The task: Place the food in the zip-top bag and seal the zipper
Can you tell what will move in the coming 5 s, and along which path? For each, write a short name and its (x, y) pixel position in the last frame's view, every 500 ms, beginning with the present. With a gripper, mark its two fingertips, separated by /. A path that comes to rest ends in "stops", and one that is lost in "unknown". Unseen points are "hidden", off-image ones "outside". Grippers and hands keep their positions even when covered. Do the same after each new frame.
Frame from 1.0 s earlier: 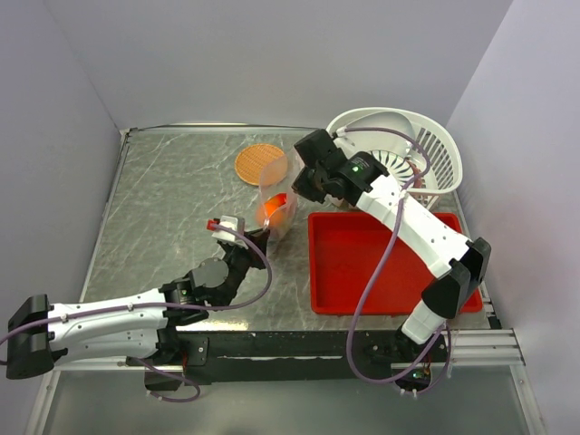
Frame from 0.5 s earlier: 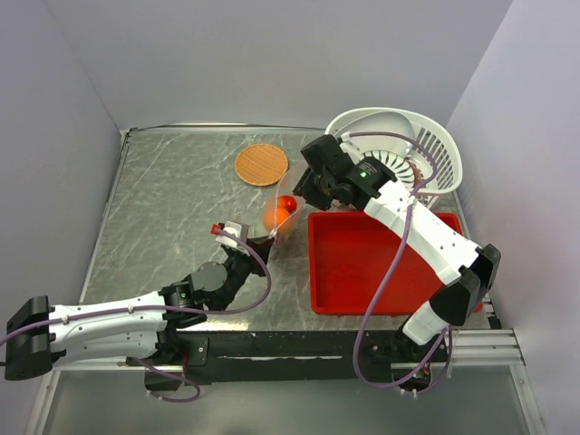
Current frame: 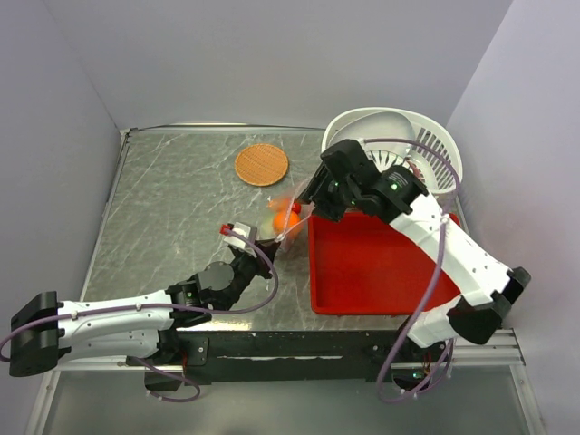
robot's left gripper: (279, 240)/(279, 240) (280, 240)/(280, 240) (282, 241)/(282, 241) (283, 242)/(283, 242) (286, 241)/(286, 241) (287, 241)/(287, 241) (281, 237)/(291, 242) (280, 230)/(298, 237) (293, 228)/(301, 232) (285, 226)/(285, 226) (247, 227)/(247, 227)
robot's right gripper: (297, 200)/(312, 211) (278, 235)/(290, 242) (280, 239)/(286, 243) (286, 238)/(288, 240) (292, 234)/(293, 236) (298, 227)/(300, 229) (307, 220)/(309, 222) (306, 217)/(308, 219) (305, 218)/(307, 220) (300, 211)/(302, 213) (317, 180)/(319, 182)

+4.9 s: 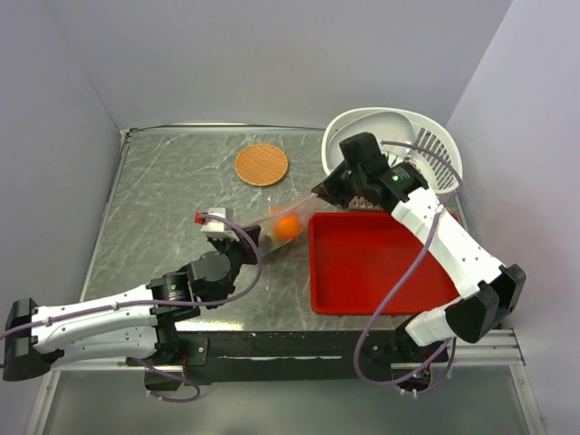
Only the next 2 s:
clear zip-top bag with food: (284, 225) (266, 222) (244, 218) (264, 224) (287, 249)
robot's left gripper: (258, 225)/(258, 225) (230, 228)/(230, 228) (213, 221)/(213, 221) (237, 220)/(237, 220) (255, 227)/(286, 233)
robot's right gripper: (316, 190)/(317, 192) (306, 170)/(308, 172) (278, 152)/(280, 153) (275, 162)/(285, 167) (308, 160)/(337, 171)

